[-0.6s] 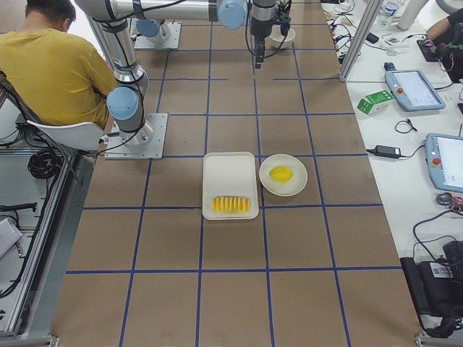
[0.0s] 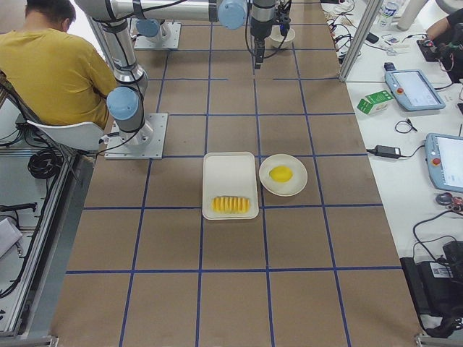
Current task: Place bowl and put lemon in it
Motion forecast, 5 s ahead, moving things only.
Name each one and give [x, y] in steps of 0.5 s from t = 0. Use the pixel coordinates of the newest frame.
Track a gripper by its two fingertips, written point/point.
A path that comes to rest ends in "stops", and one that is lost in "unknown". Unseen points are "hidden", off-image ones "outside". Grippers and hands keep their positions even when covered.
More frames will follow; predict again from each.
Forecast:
yellow lemon: [281, 174] [281, 174] [281, 174] [281, 174] [281, 174] [281, 174] [281, 174] [280, 168] [277, 152] [274, 133] [269, 102]
white bowl: [281, 37] hidden hidden hidden [281, 37] [281, 37] [281, 37] [277, 40] [267, 52] [258, 61] hidden
robot's left gripper: outside outside [274, 7]/[276, 15] [280, 20]/[283, 28] [279, 25]/[281, 32] [279, 30]/[279, 32] [279, 30]/[279, 30] [279, 30]/[279, 30] [270, 47]/[270, 47] [256, 58]/[256, 58] [254, 62]/[254, 62]
robot's right gripper: [257, 54]/[258, 68] [259, 60]/[259, 74] [265, 87]/[265, 101] [275, 117]/[278, 133] [280, 144]/[284, 161] [285, 157]/[290, 174] [282, 166]/[286, 183] [282, 170]/[284, 182] [281, 157]/[284, 170] [278, 128]/[279, 141] [274, 96]/[275, 108]

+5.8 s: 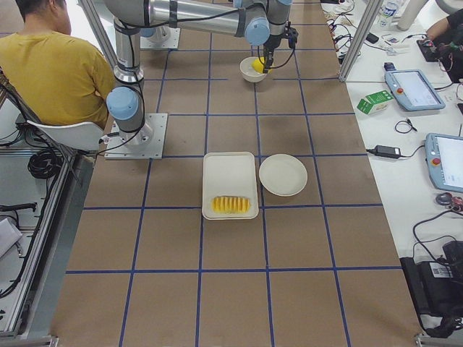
robot's left gripper: [261, 15]/[262, 24] outside outside outside stops
robot's right gripper: [265, 61]/[265, 71] [260, 54]/[260, 63] [256, 57]/[256, 65] [257, 62]/[257, 70] [257, 65]/[257, 73] [257, 66]/[257, 74] [259, 63]/[259, 74] [264, 54]/[262, 67] [261, 51]/[259, 66] [249, 46]/[248, 61] [249, 46]/[247, 61]

